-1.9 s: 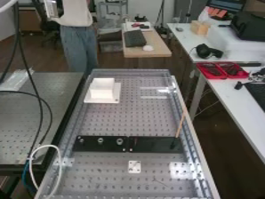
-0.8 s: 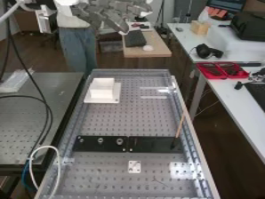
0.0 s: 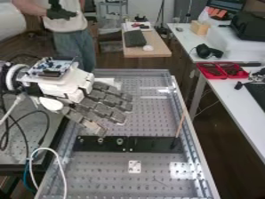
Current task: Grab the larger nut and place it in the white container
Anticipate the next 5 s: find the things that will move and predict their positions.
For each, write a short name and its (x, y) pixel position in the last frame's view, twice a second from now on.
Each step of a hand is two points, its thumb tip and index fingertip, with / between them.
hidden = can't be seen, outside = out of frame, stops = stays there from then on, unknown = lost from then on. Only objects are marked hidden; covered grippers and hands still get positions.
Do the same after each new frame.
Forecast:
five-fingered robot hand: (101, 96)/(131, 98) (94, 130)/(112, 128) (93, 134)/(108, 132) (93, 135)/(106, 134) (93, 138)/(105, 136) (94, 138)/(106, 135) (95, 138)/(106, 135) (96, 138)/(107, 135) (97, 140)/(107, 137) (97, 140)/(107, 138) (97, 141)/(106, 139)
human hand in black glove on the left: (69, 12)/(77, 14) (70, 25)/(78, 28) (71, 29)/(80, 31) (71, 32)/(80, 33) stops

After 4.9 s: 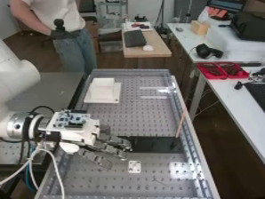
five-fingered robot hand: (97, 141)/(106, 139) (97, 141)/(104, 139) (96, 141)/(104, 139) (97, 140)/(105, 139) (101, 119)/(109, 117) (106, 93)/(114, 90) (106, 77)/(113, 75) (99, 82)/(106, 80) (98, 84)/(111, 82) (100, 73)/(117, 67) (103, 63)/(125, 55)
human hand in black glove on the left: (71, 33)/(80, 34) (71, 33)/(79, 35) (71, 34)/(79, 36) (71, 33)/(80, 35) (74, 21)/(82, 22) (75, 14)/(83, 15) (74, 15)/(82, 16) (72, 17)/(80, 19) (72, 17)/(81, 19) outside outside

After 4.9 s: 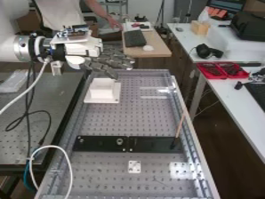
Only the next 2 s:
five-fingered robot hand: (101, 64)/(123, 56) (110, 58)/(137, 49) (118, 51)/(151, 43) (120, 46)/(153, 39) (120, 42)/(152, 35)

